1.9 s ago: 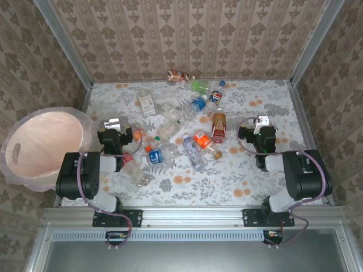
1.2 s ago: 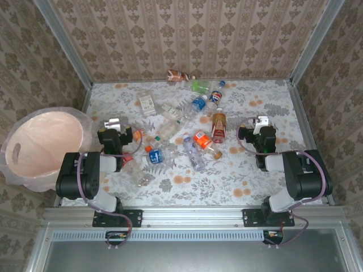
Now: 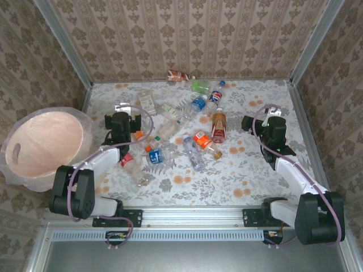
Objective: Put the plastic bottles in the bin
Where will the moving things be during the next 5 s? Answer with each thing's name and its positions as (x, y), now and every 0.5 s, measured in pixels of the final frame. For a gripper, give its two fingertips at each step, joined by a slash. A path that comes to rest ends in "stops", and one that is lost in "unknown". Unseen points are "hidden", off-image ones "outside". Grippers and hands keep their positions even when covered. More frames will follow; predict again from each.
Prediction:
amber bottle with red label: (219, 126) (219, 126) (219, 126) (219, 126) (222, 117) (202, 110) (190, 110) (164, 104) (104, 98) (54, 127) (62, 132)
orange-label bottle with gold cap: (207, 144) (207, 144) (207, 144) (208, 144) (210, 141) stops
robot's left gripper: (113, 115)/(134, 115) (121, 114)/(141, 108) (124, 115)/(142, 108) (125, 117)/(142, 109) (140, 110)/(156, 104) (173, 103)/(187, 103) (184, 108)/(198, 106) (177, 104)/(187, 103) (75, 82)/(95, 78) (30, 129)/(47, 120) (49, 126)/(62, 115)
robot's right gripper: (247, 117)/(267, 122) (231, 134)/(248, 141) (211, 130)/(230, 134) (215, 132)/(230, 134) (218, 125)/(230, 127) (199, 119)/(209, 117) (188, 123)/(197, 120) (181, 123)/(194, 114) (198, 109)/(217, 101) (202, 110)/(221, 104) (202, 109)/(221, 103)

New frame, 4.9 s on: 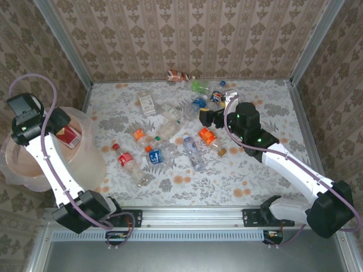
orange-label bottle with gold cap: (212, 141) (212, 141) (212, 141) (212, 141) (217, 138) (221, 128) (214, 118) (204, 113) (186, 110) (166, 107) (125, 106)
robot's left gripper: (48, 129)/(62, 118) (54, 121)/(65, 110) (53, 123)/(69, 107) (49, 119)/(69, 103) (90, 104)/(111, 97) (154, 96)/(175, 96) (184, 98)/(200, 100) (200, 109)/(210, 110) (202, 109)/(209, 110) (167, 102)/(178, 103) (119, 94)/(134, 96)
robot's right gripper: (202, 109)/(221, 103) (201, 111)/(220, 106) (203, 131)/(222, 126) (213, 151)/(229, 147) (216, 149)/(227, 148) (220, 142)/(228, 142) (208, 132)/(214, 131) (198, 130)/(203, 128) (192, 130)/(203, 125) (204, 122)/(221, 118) (215, 119)/(233, 121)

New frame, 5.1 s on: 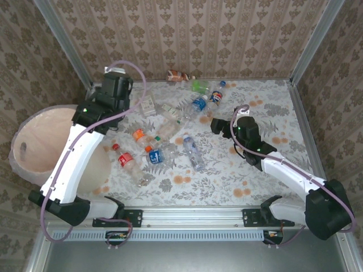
orange-label bottle with gold cap: (115, 106) (58, 108) (62, 122) (67, 137) (71, 145) (75, 144) stops
clear water bottle with white cap: (193, 153) (193, 153) (193, 153) (193, 153) (193, 153) (193, 153) (193, 153) (193, 153) (192, 153) (191, 146) (189, 128)
robot's left gripper: (104, 92)/(120, 94) (45, 112)/(62, 109) (47, 141)/(61, 134) (58, 143)/(73, 135) (56, 139)/(75, 129) (63, 120)/(87, 108) (117, 93)/(138, 88) (138, 91)/(159, 87) (143, 100)/(162, 95) (147, 114)/(165, 110) (156, 111)/(173, 111)
robot's right gripper: (215, 120)/(234, 121) (216, 118)/(235, 121) (215, 114)/(233, 116) (214, 114)/(233, 116) (213, 117)/(232, 119) (200, 139)/(217, 137) (191, 160)/(207, 153) (190, 168)/(204, 158) (190, 166)/(200, 158) (193, 161)/(201, 156) (190, 142)/(198, 139)

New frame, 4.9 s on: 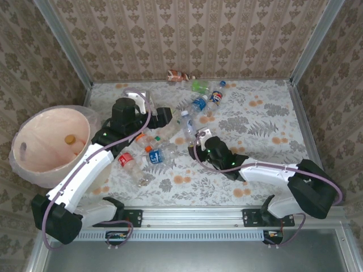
clear water bottle with white cap: (189, 130) (185, 121) (183, 121) (179, 121) hidden hidden hidden hidden hidden (62, 148) (65, 153)
robot's left gripper: (152, 112)/(170, 111) (172, 114)/(187, 116) (182, 118)/(191, 118) (180, 117)/(187, 117) (153, 108)/(164, 108) (125, 100)/(138, 101) (87, 87)/(103, 88) (39, 111)/(55, 110) (25, 145)/(41, 139) (25, 153)/(45, 143) (28, 142)/(50, 131)
robot's right gripper: (190, 146)/(198, 142) (184, 139)/(191, 135) (182, 139)/(188, 135) (178, 144)/(191, 133) (195, 131)/(213, 126) (204, 131)/(223, 130) (204, 131)/(223, 131) (202, 132)/(221, 132) (198, 127)/(216, 126) (199, 129)/(217, 127) (201, 129)/(219, 128)

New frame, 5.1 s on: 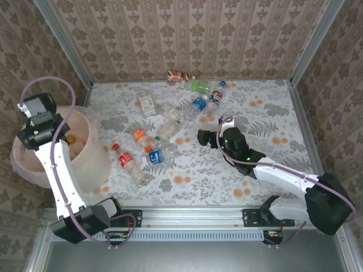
wide clear bottle with blue label: (161, 155) (161, 155) (161, 155) (161, 155) (161, 154) (156, 145) (149, 131) (126, 119) (94, 109) hidden hidden
robot's left gripper: (29, 138)/(53, 126) (71, 108)/(99, 102) (145, 106)/(165, 119) (166, 140)/(175, 158) (165, 144)/(171, 156) (163, 133)/(170, 142) (150, 115)/(161, 122) (126, 94)/(139, 98) (75, 85)/(92, 86) (33, 108)/(50, 104) (45, 143)/(61, 137)
robot's right gripper: (201, 130)/(220, 129) (197, 135)/(215, 131) (200, 138)/(218, 133) (209, 137)/(228, 134) (211, 136)/(230, 134) (210, 137)/(229, 134) (206, 139)/(225, 134) (200, 137)/(217, 130) (195, 138)/(212, 130) (193, 136)/(209, 128) (192, 138)/(209, 129)

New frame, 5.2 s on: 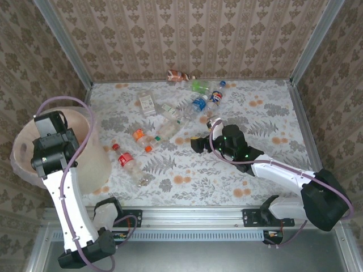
robot's left gripper: (45, 144)/(64, 137) (52, 138)/(75, 130) (73, 120)/(99, 113) (110, 94)/(137, 94) (142, 85)/(166, 85) (132, 97)/(151, 93) (137, 101)/(154, 97) (137, 103)/(153, 98) (141, 107)/(156, 102) (139, 108)/(154, 104) (133, 98)/(150, 93)
robot's right gripper: (192, 138)/(208, 129) (191, 139)/(208, 130) (191, 139)/(208, 130) (199, 137)/(217, 130) (208, 139)/(227, 134) (211, 139)/(230, 135) (212, 141)/(231, 137) (217, 141)/(237, 137) (218, 141)/(237, 139) (218, 143)/(237, 140) (212, 144)/(231, 140)

